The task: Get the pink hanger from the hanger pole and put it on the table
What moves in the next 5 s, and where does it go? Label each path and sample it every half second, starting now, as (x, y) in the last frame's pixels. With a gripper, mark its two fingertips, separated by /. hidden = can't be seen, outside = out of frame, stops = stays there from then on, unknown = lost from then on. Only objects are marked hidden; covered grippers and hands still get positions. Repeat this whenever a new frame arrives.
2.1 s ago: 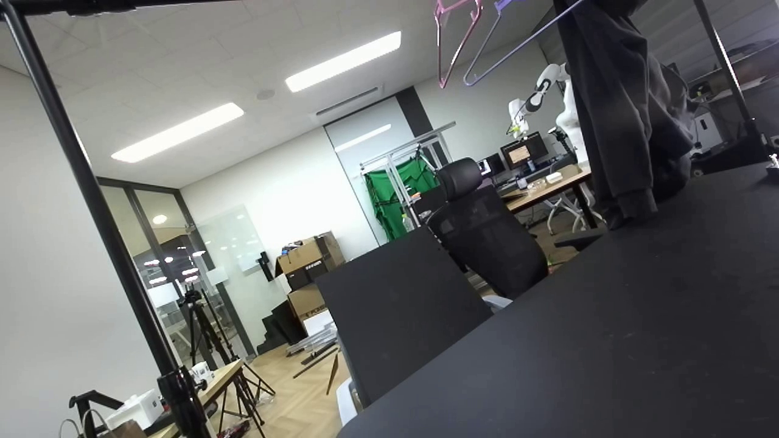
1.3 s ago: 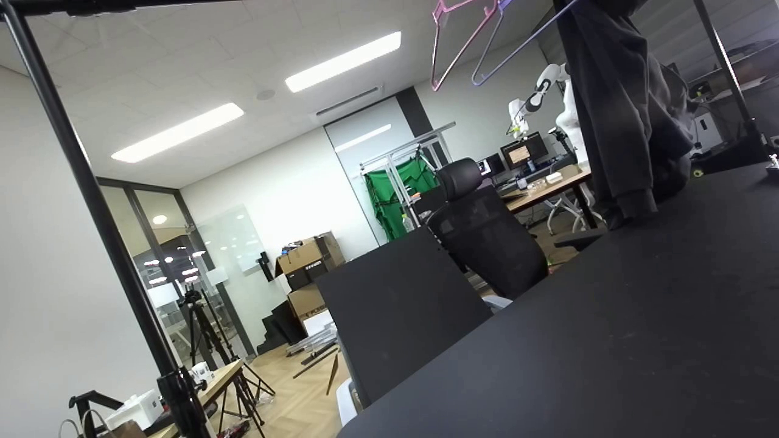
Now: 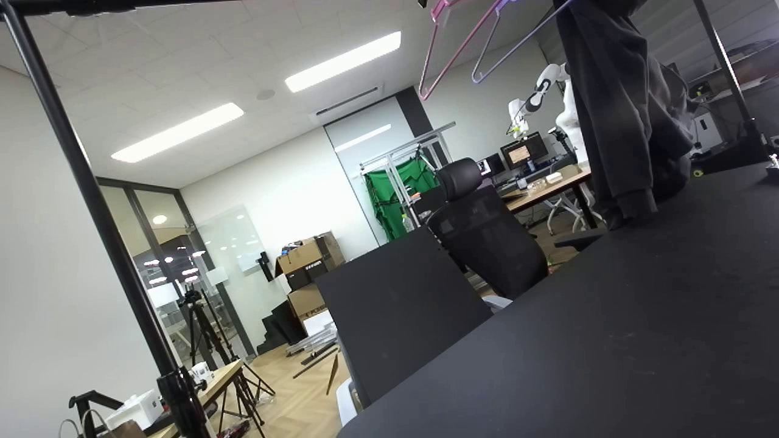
pink hanger: (453, 33) (452, 31) (451, 28) (448, 22) (445, 16) (442, 8) (472, 19) (518, 44) (560, 78) (560, 81) (562, 106)
gripper: outside/(424, 3) (443, 12)/(425, 18) (434, 9)/(432, 10) (433, 1)/(430, 2) outside outside outside (501, 22)/(498, 22) (524, 85)/(522, 86) (524, 84)/(521, 85) (533, 95)/(532, 96)

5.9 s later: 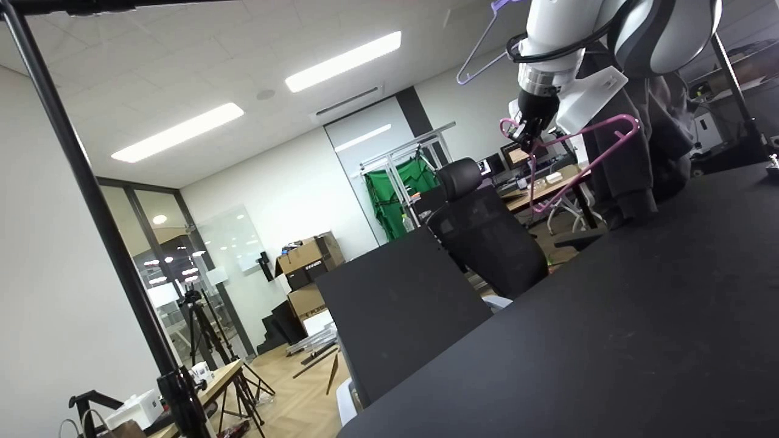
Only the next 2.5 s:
pink hanger: (565, 153) (564, 159) (575, 214) (584, 233) (592, 247) (599, 259)
gripper: (526, 148)/(524, 150) (526, 151)/(524, 153) (533, 195)/(531, 196) (561, 226)/(559, 228) (566, 226)/(562, 231) (573, 224)/(554, 245)

